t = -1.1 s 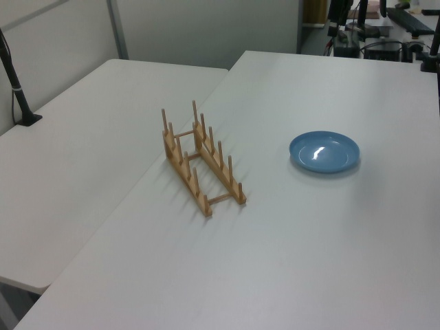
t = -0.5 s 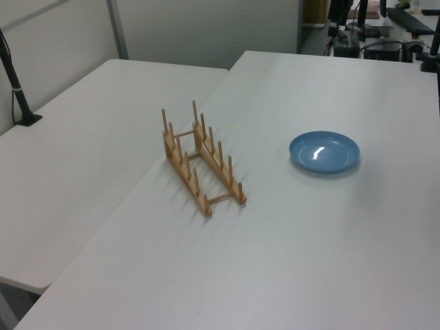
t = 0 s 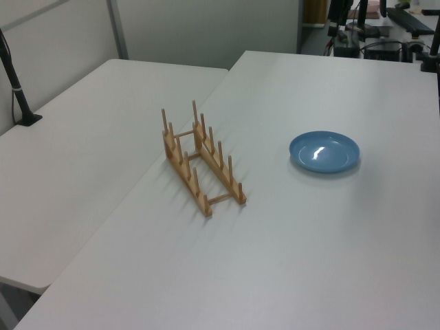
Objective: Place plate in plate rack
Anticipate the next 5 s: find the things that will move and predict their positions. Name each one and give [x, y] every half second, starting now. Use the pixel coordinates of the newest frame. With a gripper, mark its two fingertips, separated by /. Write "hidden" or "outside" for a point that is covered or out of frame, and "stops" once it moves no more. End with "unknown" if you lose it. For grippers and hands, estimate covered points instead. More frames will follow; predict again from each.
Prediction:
blue plate: [324, 152] [324, 152] [324, 152] [324, 152] [324, 152] [324, 152] [317, 148] [295, 134] [276, 78] [250, 73] [220, 92]
gripper: [340, 25]/[331, 36] [340, 26]/[332, 36] [338, 30]/[337, 41] [328, 70]/[327, 84] [319, 106]/[318, 121] [317, 123]/[316, 137] [314, 135]/[314, 139] [300, 110]/[300, 111] [282, 50]/[282, 51] [262, 37]/[262, 39] [234, 55]/[233, 57]

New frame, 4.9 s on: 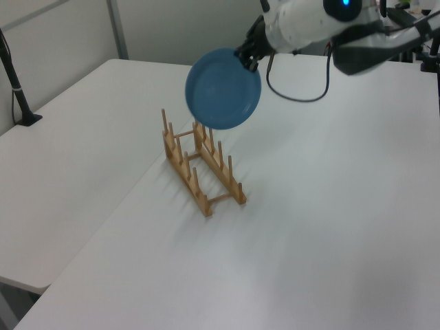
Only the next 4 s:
blue plate: [223, 89] [199, 118] [197, 135] [201, 145] [210, 150] stops
gripper: [237, 52]/[237, 54] [216, 82]/[215, 84] [213, 98]/[212, 100] [212, 107]/[211, 111] [220, 84]/[209, 113] [245, 54]/[223, 77] [300, 41]/[277, 57] [331, 36]/[303, 42] [332, 26]/[318, 36]

